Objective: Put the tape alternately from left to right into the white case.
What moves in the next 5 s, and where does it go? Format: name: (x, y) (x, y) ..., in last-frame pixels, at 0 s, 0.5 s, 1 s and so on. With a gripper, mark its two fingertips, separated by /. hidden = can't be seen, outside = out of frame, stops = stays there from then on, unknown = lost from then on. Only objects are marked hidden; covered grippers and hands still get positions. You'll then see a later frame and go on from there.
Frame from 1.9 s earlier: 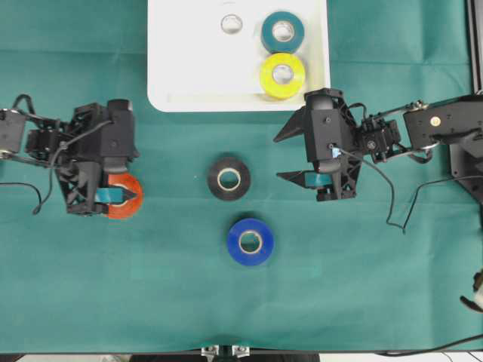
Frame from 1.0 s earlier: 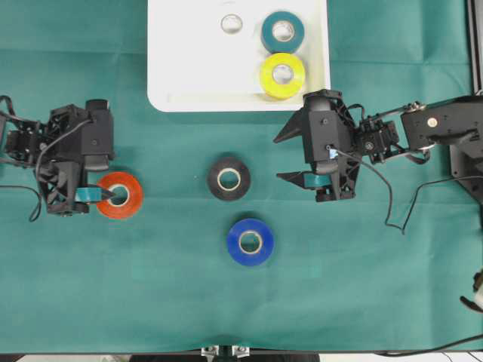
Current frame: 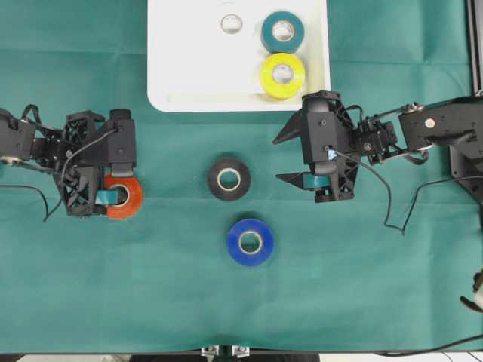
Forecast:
red tape roll: (120, 195) (123, 195) (122, 206) (122, 208) (138, 178) (149, 131) (163, 94) (182, 71) (188, 69) (189, 69) (192, 66)
robot's left gripper: (124, 167)/(124, 192) (125, 178)/(124, 182) (127, 187)/(126, 191) (126, 189)/(126, 193) (142, 162)/(142, 166) (156, 121)/(156, 125) (164, 74)/(164, 78) (185, 54)/(185, 58) (191, 52)/(191, 56) (190, 53)/(191, 56) (186, 33)/(194, 76)

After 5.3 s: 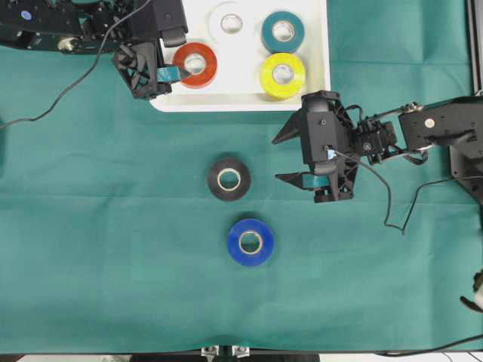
robot's left gripper: (183, 35)/(191, 77) (186, 43)/(193, 85) (192, 78)/(193, 121) (189, 118)/(185, 161) (180, 137)/(178, 179) stops
robot's right gripper: (278, 181)/(277, 139) (278, 181)/(277, 139) (278, 181)/(277, 139) (278, 181)/(277, 139) (278, 181)/(277, 139) (279, 182)/(277, 141) (282, 202)/(281, 161) (281, 229)/(280, 188) (261, 239)/(260, 198) (252, 246)/(250, 206) (248, 246)/(247, 206)

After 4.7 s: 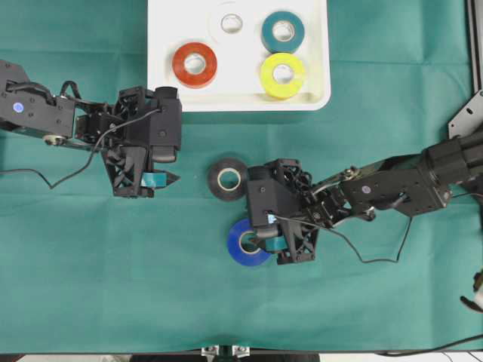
blue tape roll: (250, 242) (250, 242) (248, 241) (245, 241) (240, 243) (241, 219) (231, 156) (229, 106) (235, 73) (238, 59) (242, 63)
robot's right gripper: (251, 245)/(250, 205) (248, 246)/(247, 206) (244, 233)/(243, 219) (241, 233)/(240, 219) (237, 236)/(236, 221) (238, 213)/(239, 198) (231, 148)/(233, 134) (228, 94)/(232, 80) (237, 52)/(243, 39) (239, 50)/(245, 37) (234, 63)/(251, 24)

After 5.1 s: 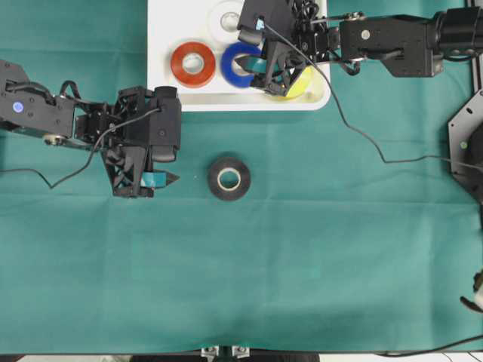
robot's left gripper: (180, 137)/(178, 179) (180, 137)/(178, 179) (180, 137)/(178, 179) (180, 137)/(178, 179) (180, 137)/(178, 179) (189, 148)/(185, 191) (211, 156)/(206, 199) (226, 166)/(220, 207) (234, 172)/(228, 213) (232, 184)/(224, 225) (233, 185)/(226, 224)
robot's right gripper: (236, 63)/(252, 25) (239, 68)/(255, 30) (242, 115)/(251, 74) (256, 151)/(261, 109) (259, 172)/(260, 129) (268, 173)/(269, 131) (279, 171)/(280, 129) (281, 172)/(282, 130) (283, 172)/(284, 130) stops

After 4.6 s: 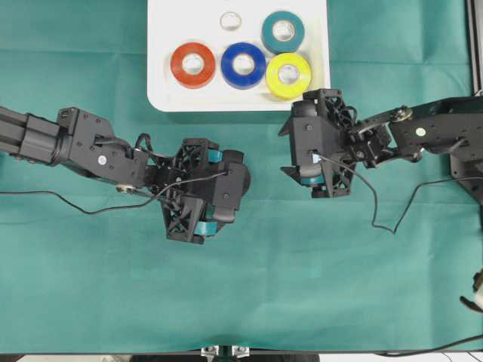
black tape roll: (229, 179) hidden hidden hidden (217, 177) (199, 140) (186, 95) (181, 50) (181, 25) (184, 20) (186, 21)
robot's left gripper: (232, 184)/(225, 225) (231, 192)/(227, 217) (227, 201)/(227, 205) (229, 203)/(228, 207) (220, 205)/(220, 209) (201, 165)/(201, 168) (189, 109)/(190, 112) (186, 63)/(186, 67) (186, 34)/(187, 38) (196, 28)/(197, 31) (192, 12)/(198, 39)

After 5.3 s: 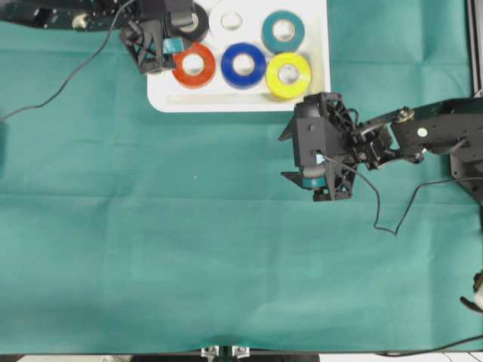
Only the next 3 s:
robot's left gripper: (185, 4)/(195, 57) (188, 11)/(196, 65) (185, 47)/(186, 103) (179, 88)/(176, 143) (173, 111)/(171, 166) (168, 109)/(166, 164) (154, 106)/(151, 163)
robot's right gripper: (284, 178)/(284, 137) (284, 178)/(284, 137) (284, 178)/(284, 137) (284, 178)/(284, 137) (284, 178)/(284, 137) (287, 176)/(287, 133) (305, 172)/(305, 129)

